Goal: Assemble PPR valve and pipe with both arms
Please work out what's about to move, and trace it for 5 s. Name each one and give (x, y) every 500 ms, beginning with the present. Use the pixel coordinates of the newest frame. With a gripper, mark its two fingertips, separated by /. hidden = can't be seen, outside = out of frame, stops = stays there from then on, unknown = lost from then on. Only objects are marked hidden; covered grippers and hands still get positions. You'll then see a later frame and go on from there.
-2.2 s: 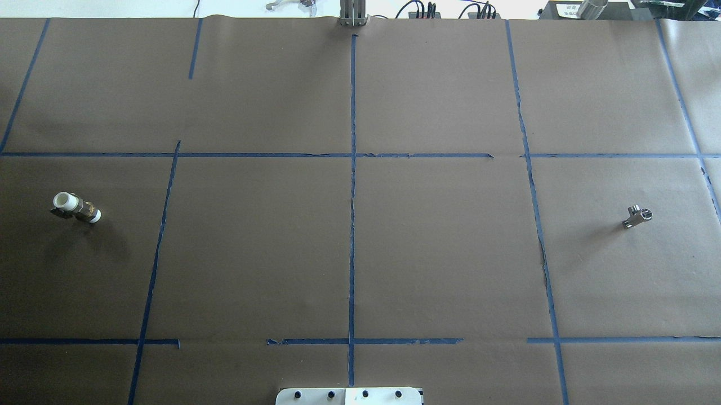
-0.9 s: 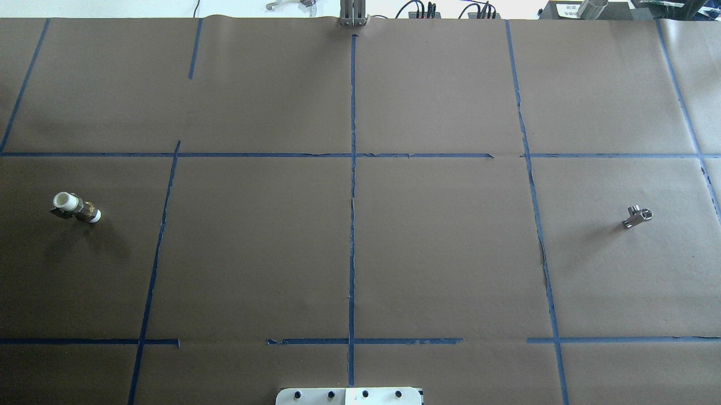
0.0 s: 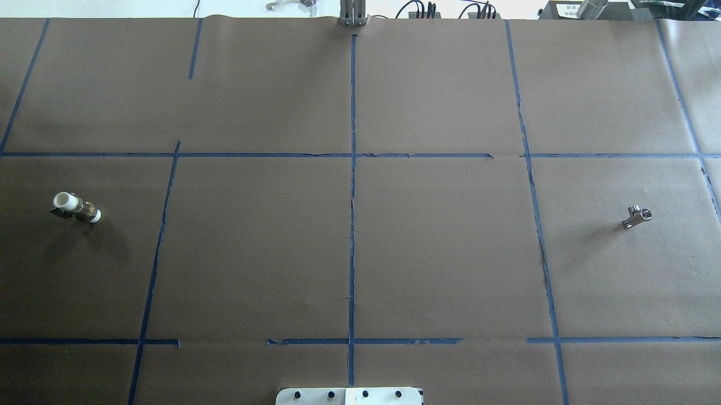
white and brass PPR valve: (77, 208) (77, 208) (77, 208) (77, 208) (77, 208) (77, 208) (77, 208) (77, 207) (88, 197) (149, 192) (240, 206)
robot's left gripper: outside outside (14, 205)/(56, 207) (36, 207)/(79, 209) (45, 207)/(86, 210) (48, 206)/(85, 208) (53, 205)/(84, 208) (61, 205)/(79, 207) (67, 196)/(83, 197) (120, 180)/(136, 182) (243, 205)/(261, 207)

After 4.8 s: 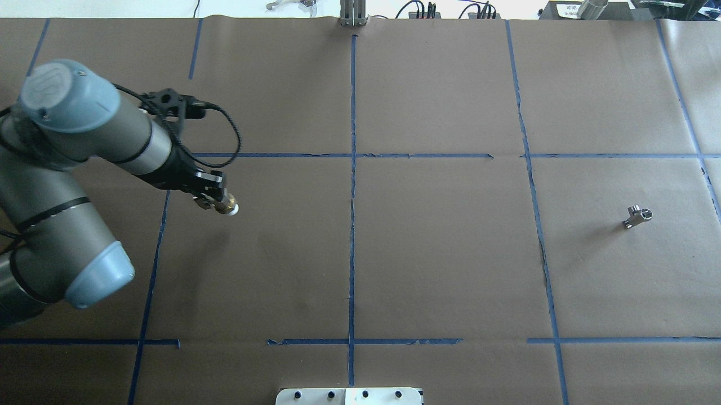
white and brass PPR valve: (220, 200) (286, 212) (354, 218) (356, 220) (352, 220) stops
robot's left gripper: (201, 193)/(217, 195) (301, 215)/(318, 217) (348, 215)/(365, 216) (350, 219)/(367, 220) (345, 218)/(362, 220) (341, 216)/(358, 218) (331, 212)/(375, 215) (324, 211)/(372, 213) (309, 214)/(358, 216) stops
robot's right gripper: outside outside outside outside outside outside outside outside (671, 214)/(711, 211) (638, 209)/(678, 207) (626, 215)/(665, 213)

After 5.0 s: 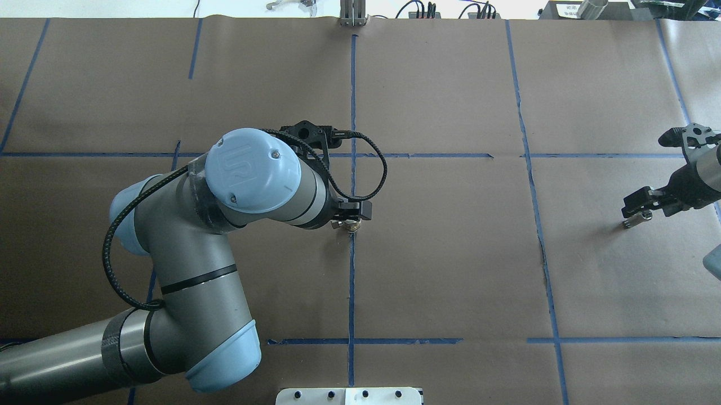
small metal pipe fitting: (638, 217) (638, 217) (616, 206) (560, 195) (421, 203) (350, 206) stops
robot's left gripper: (308, 214)/(357, 215) (308, 213)/(357, 215) (308, 212)/(356, 214) (301, 208)/(350, 210) (260, 208)/(309, 209) (242, 211)/(292, 212) stops
robot's right gripper: (626, 215)/(665, 213) (625, 220)/(655, 218) (629, 219)/(642, 218) (559, 197)/(572, 199) (406, 202)/(420, 209) (343, 204)/(357, 211) stops

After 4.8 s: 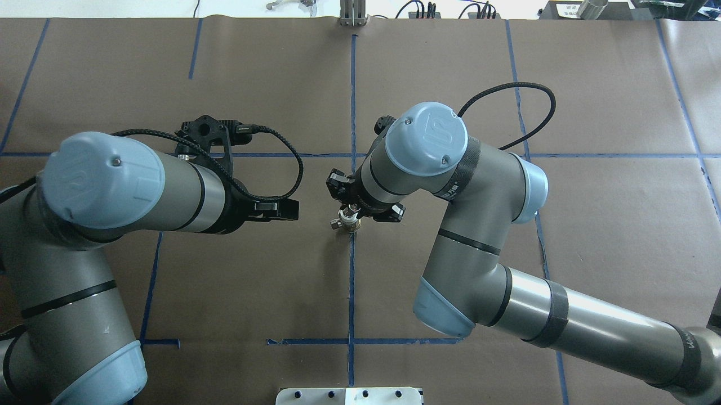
robot's left gripper: (240, 213)/(291, 214) (240, 213)/(291, 214) (240, 213)/(290, 213) (212, 220)/(262, 223) (135, 208)/(183, 220) (23, 181)/(68, 200) outside outside outside outside outside
robot's right gripper: (345, 208)/(358, 215) (340, 204)/(365, 217) (334, 199)/(372, 219) (374, 182)/(417, 206) (529, 172)/(573, 186) (686, 172)/outside outside outside outside outside outside

